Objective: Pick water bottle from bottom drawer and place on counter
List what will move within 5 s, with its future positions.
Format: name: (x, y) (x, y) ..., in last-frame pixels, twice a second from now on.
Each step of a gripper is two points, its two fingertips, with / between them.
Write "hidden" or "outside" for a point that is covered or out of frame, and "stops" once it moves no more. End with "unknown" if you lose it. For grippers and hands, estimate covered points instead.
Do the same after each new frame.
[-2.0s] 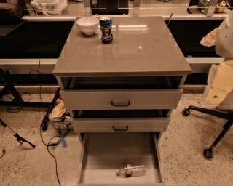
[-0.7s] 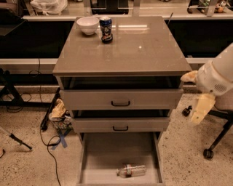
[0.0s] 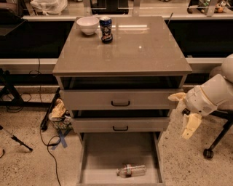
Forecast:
black and silver reacher tool: (15, 138) (15, 138) (16, 137) (15, 138) (14, 143) (15, 139) (15, 142) stops
robot gripper: (169, 98)/(185, 138) (166, 105)/(183, 145) (162, 117)/(181, 154) (155, 126)/(174, 161) (154, 128)/(173, 163) (149, 133)/(163, 168) (140, 141)/(150, 176) (138, 142)/(149, 176) (136, 143)/(145, 177) (133, 144)/(143, 178) (131, 144)/(140, 178)

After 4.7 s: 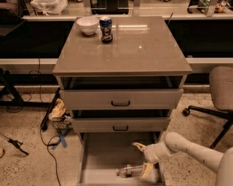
clear plastic water bottle: (132, 171) (132, 171) (132, 171) (132, 171) (132, 171) (132, 171) (130, 169) (128, 167) (127, 166) (128, 166) (131, 167)
robot gripper: (133, 144)/(142, 178) (130, 144)/(139, 177) (128, 145)/(137, 177) (128, 146)/(137, 177) (128, 147)/(137, 177) (128, 149)/(137, 178) (127, 153)/(133, 175) (126, 158)/(130, 172) (126, 159)/(129, 171) (127, 160)/(130, 171) (130, 161)/(134, 172)

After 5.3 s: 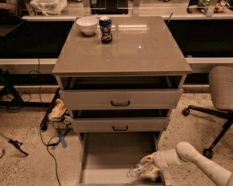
clear plastic water bottle: (141, 169) (141, 167) (142, 162) (153, 150) (164, 142) (167, 134) (174, 116) (180, 95) (181, 88) (178, 71) (170, 60)
robot gripper: (140, 162)/(145, 174) (140, 160)/(144, 172) (142, 154)/(146, 167) (153, 142)/(157, 156) (165, 133)/(169, 148) (168, 125)/(172, 141) (175, 107)/(179, 123) (181, 86)/(184, 104) (182, 80)/(183, 97) (180, 62)/(180, 79) (172, 49)/(174, 67)

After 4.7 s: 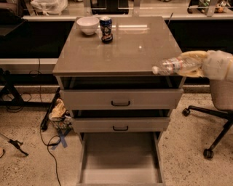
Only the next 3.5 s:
clear plastic water bottle: (178, 66) (166, 56) (155, 51) (149, 50) (144, 48) (140, 48) (138, 45) (135, 45)
robot gripper: (179, 56)/(179, 73) (168, 46)/(171, 64) (154, 40)/(161, 57) (147, 39)/(155, 55) (142, 38)/(150, 53) (138, 37)/(146, 52) (136, 33)/(144, 52) (132, 25)/(145, 54)

